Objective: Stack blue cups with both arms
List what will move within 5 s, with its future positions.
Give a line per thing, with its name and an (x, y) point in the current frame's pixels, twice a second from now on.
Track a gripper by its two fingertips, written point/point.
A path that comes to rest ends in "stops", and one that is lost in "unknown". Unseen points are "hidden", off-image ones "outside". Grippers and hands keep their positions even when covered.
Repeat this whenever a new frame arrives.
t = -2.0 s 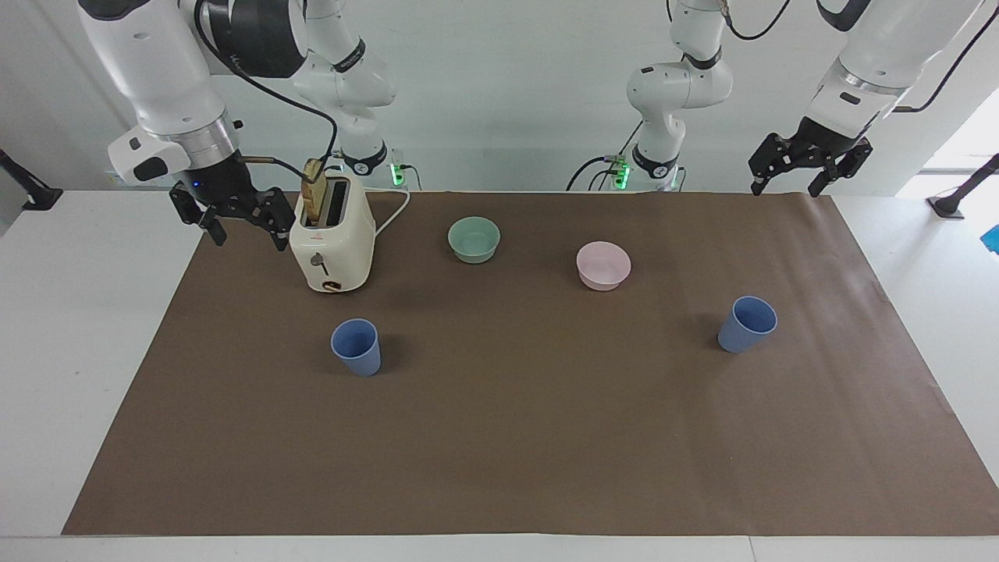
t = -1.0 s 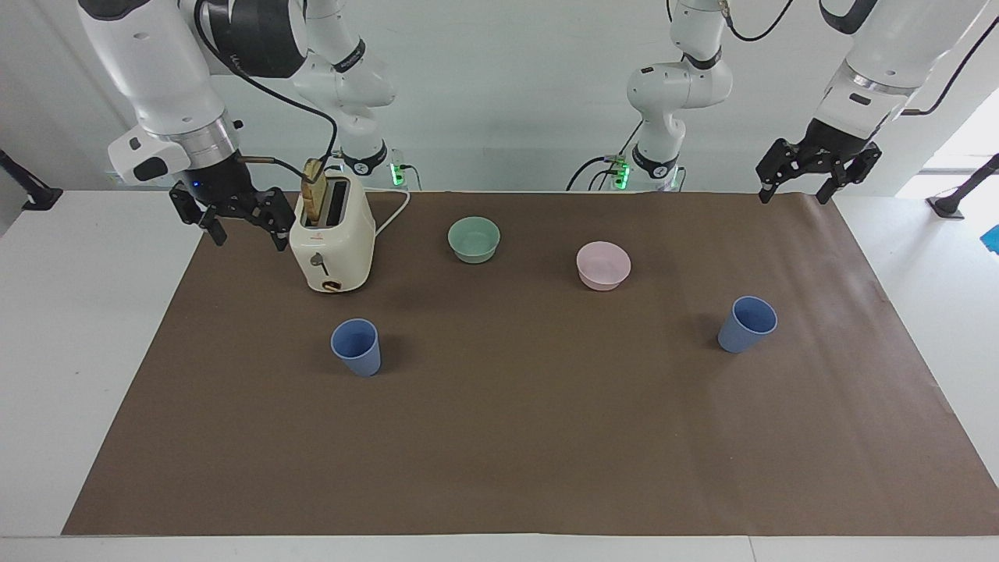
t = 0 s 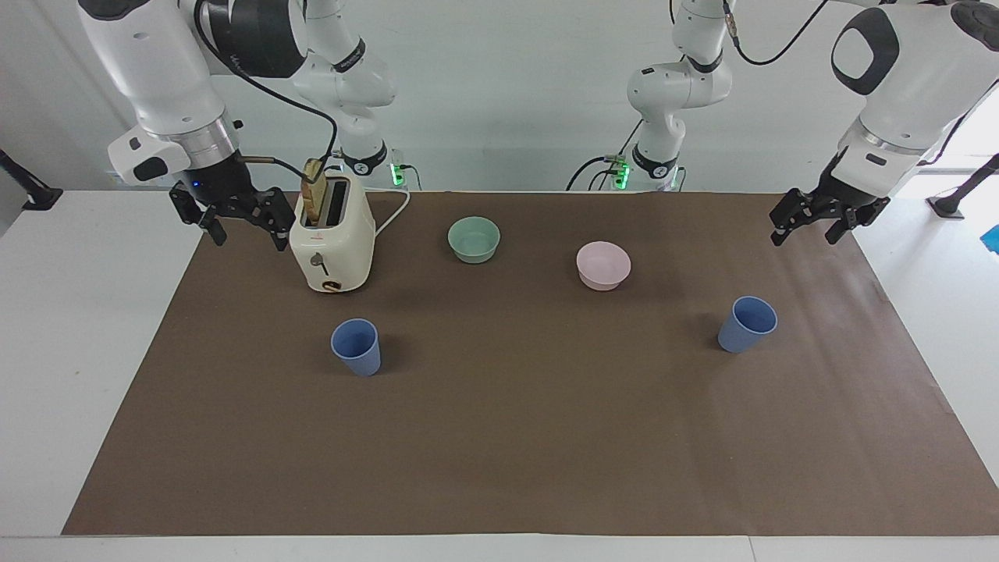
blue cup: (748, 323) (748, 323) (748, 323) (748, 323) (743, 320) (694, 311) (608, 309) (567, 322) (554, 329) (549, 329) (546, 329)
robot's left gripper: (795, 262)/(843, 258) (783, 306)/(825, 299) (757, 315)/(796, 309) (763, 319)/(782, 317) (773, 319)/(775, 318) (713, 306)/(715, 305) (613, 301)/(615, 301) (578, 322)/(580, 322) (573, 324)/(575, 324) (565, 325)/(567, 324) (564, 326)/(571, 324)

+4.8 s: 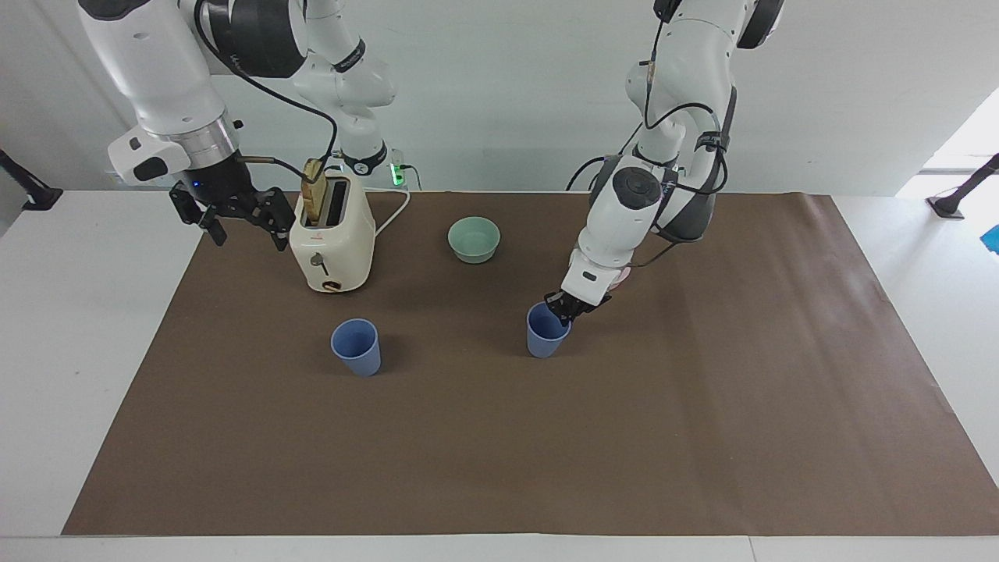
blue cup: (356, 347) (356, 347) (356, 347) (356, 347) (356, 347) (356, 347) (356, 347) (356, 347) (355, 347) (363, 344) (424, 324)
robot's left gripper: (566, 325)/(568, 325) (566, 328)/(596, 321) (627, 304)/(670, 294) (688, 263)/(737, 258) (726, 229)/(778, 225) (745, 223)/(797, 220) (750, 199)/(803, 197) stops
robot's right gripper: (224, 242)/(280, 247) (224, 242)/(280, 247) (224, 242)/(280, 247) (242, 257)/(296, 259) (268, 304)/(318, 306) (293, 329)/(339, 330) (304, 337)/(348, 339) (321, 346)/(359, 345) (335, 348)/(338, 348) (335, 347)/(337, 347) (401, 325)/(403, 325)

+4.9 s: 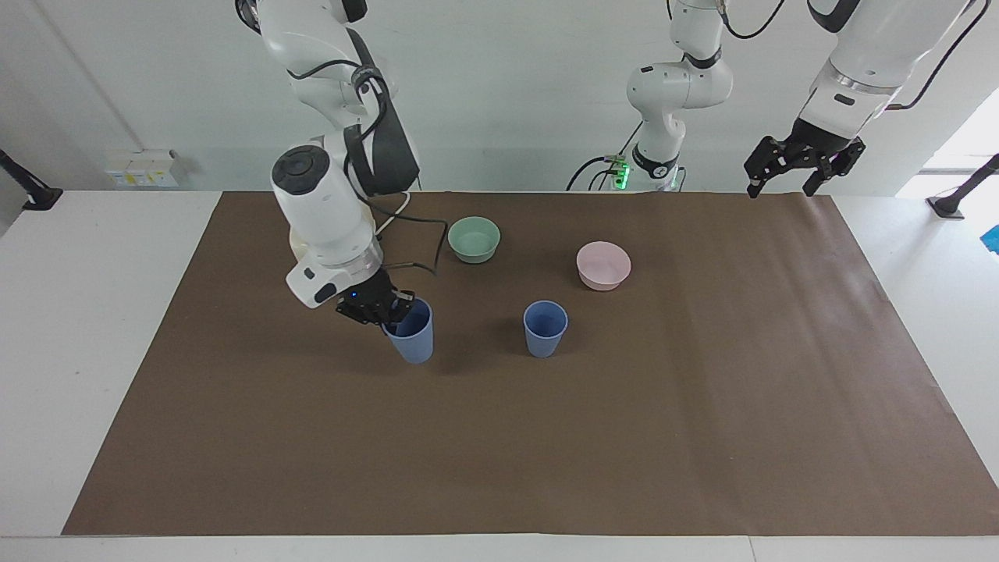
blue cup: (409, 329) (486, 301) (519, 287) (532, 286) (546, 297) (545, 300) (543, 307) (544, 314) stops
robot's right gripper: (387, 332)/(389, 331) (464, 301)/(466, 301) (497, 286)/(499, 285) (521, 294)/(523, 294) (523, 300)/(525, 299) (523, 304)/(525, 303) (521, 308)/(523, 308) (520, 314)/(522, 313) (507, 316)/(534, 312) (471, 322)/(516, 316) (372, 306)/(423, 301)

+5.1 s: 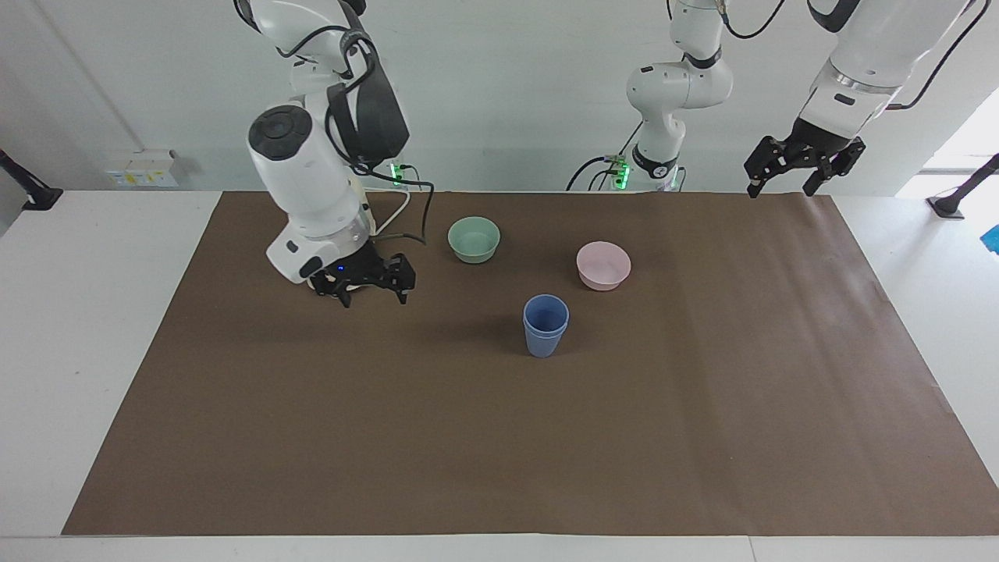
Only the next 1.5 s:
robot's right gripper: (349, 303)/(401, 299) (260, 283)/(313, 285) (235, 259)/(290, 262) (209, 246)/(262, 253)

